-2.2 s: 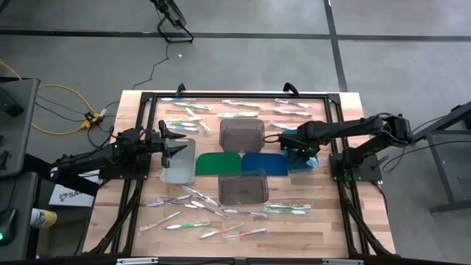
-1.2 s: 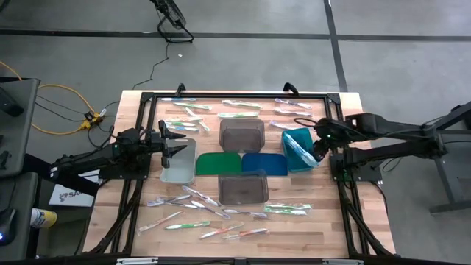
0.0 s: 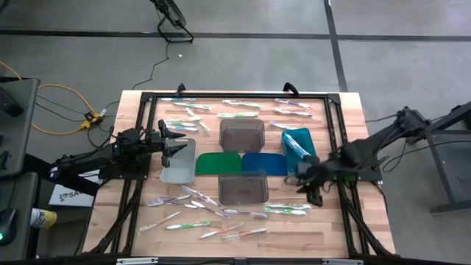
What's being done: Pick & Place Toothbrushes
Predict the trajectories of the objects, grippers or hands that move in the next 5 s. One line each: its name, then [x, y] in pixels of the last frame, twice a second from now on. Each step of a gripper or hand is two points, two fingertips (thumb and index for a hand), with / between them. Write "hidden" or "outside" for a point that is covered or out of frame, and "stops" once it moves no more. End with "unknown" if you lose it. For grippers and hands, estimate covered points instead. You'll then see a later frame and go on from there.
green wrapped toothbrush: [288, 206] [288, 206] [288, 206] [288, 206] [288, 206] [290, 205] [295, 201] [270, 181] [254, 181] [245, 186] [244, 190]
robot's right gripper: [296, 193]/[296, 188] [290, 206]/[291, 201] [287, 209]/[287, 203] [286, 208]/[287, 203] [284, 205]/[286, 201] [290, 204]/[290, 204] [296, 203]/[296, 203] [270, 181]/[270, 180] [247, 181]/[247, 181] [244, 187]/[244, 187] [243, 188]/[244, 185]

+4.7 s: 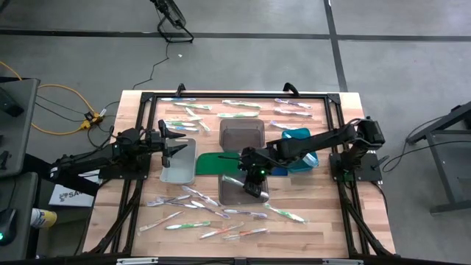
green wrapped toothbrush: [286, 213] [286, 213] [286, 213] [286, 213] [286, 213] [286, 213] [286, 213] [297, 222] [272, 199] [261, 193] [250, 187]
robot's right gripper: [244, 188]/[244, 187] [242, 188]/[244, 184] [258, 199]/[261, 196] [280, 216]/[282, 210] [282, 217]/[286, 207] [282, 215]/[283, 205] [281, 214]/[282, 209] [291, 222]/[291, 222] [268, 198]/[268, 198] [246, 174]/[246, 174] [240, 182]/[240, 182]

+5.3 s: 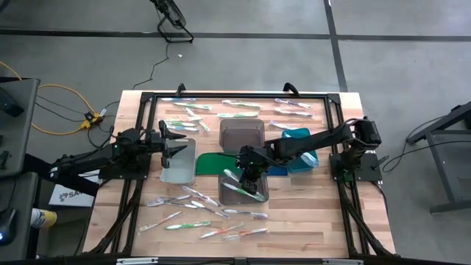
hand on the left: outside outside outside outside outside outside outside [303, 264]/[325, 257] [289, 264]/[310, 255] [286, 264]/[304, 254] [291, 264]/[311, 256]
robot's right gripper: [240, 182]/[240, 182] [243, 187]/[243, 187] [243, 189]/[245, 183] [246, 168]/[248, 164] [272, 133]/[276, 129] [287, 118]/[291, 113] [287, 111]/[290, 106] [280, 124]/[282, 120] [280, 128]/[282, 123] [281, 128]/[282, 125] [283, 123]/[283, 123]

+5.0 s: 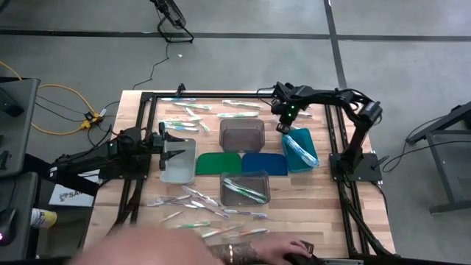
purple wrapped toothbrush: [288, 125] [279, 119] [269, 113] [256, 120] [245, 127] [244, 132] [241, 138] stops
hand on the left: [291, 264]/[311, 256] outside outside outside [242, 264]/[252, 263] [243, 264]/[254, 262] [253, 262]/[263, 260] [273, 251]/[280, 248] [292, 241]/[296, 236] [309, 232]/[309, 227] [312, 234]/[311, 229]
robot's right gripper: [283, 123]/[283, 123] [278, 111]/[278, 111] [264, 110]/[264, 110] [248, 114]/[248, 114] [238, 123]/[238, 123] [238, 127]/[238, 127] [241, 126]/[244, 122] [274, 114]/[277, 110] [285, 114]/[286, 109] [287, 118]/[289, 113] [287, 115]/[288, 115]

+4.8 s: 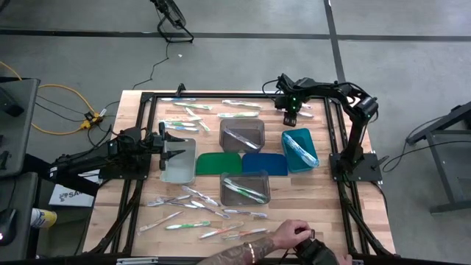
purple wrapped toothbrush: [293, 113] [294, 111] [294, 111] [294, 111] [292, 111] [286, 109] [274, 112] [257, 113] [248, 118] [243, 127] [241, 136]
hand on the left: [310, 233]/[310, 228] [314, 236]/[313, 230] [321, 233]/[319, 227] [319, 228]/[318, 223] [322, 234]/[320, 228] [326, 250]/[329, 243] [304, 264]/[317, 262] [273, 264]/[294, 260] [252, 264]/[274, 260] [243, 264]/[254, 263] outside
robot's right gripper: [288, 117]/[288, 114] [287, 114]/[287, 114] [291, 113]/[291, 112] [293, 117]/[296, 111] [292, 116]/[292, 115] [288, 111]/[288, 111] [276, 112]/[276, 112] [255, 121]/[255, 121] [242, 114]/[242, 114] [244, 131]/[244, 131] [243, 136]/[245, 132]

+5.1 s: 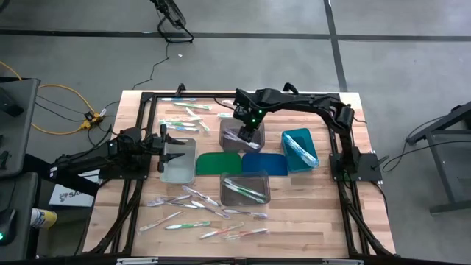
purple wrapped toothbrush: hidden hidden hidden [293, 103] [293, 103] [291, 104] [290, 106] [291, 108] [286, 107] [270, 109] [254, 113]
hand on the left: outside outside outside [313, 223]/[313, 214] [320, 218]/[320, 211] [313, 219]/[315, 211] [265, 193]/[274, 183] [246, 187]/[256, 172] [308, 251]/[312, 235] [300, 264]/[311, 258] outside
robot's right gripper: [243, 137]/[245, 132] [246, 128]/[248, 124] [274, 110]/[278, 106] [293, 105]/[298, 102] [299, 101]/[303, 98] [295, 108]/[299, 105] [293, 112]/[296, 110] [294, 113]/[294, 113] [293, 110]/[293, 110] [271, 117]/[272, 117] [248, 131]/[248, 131]

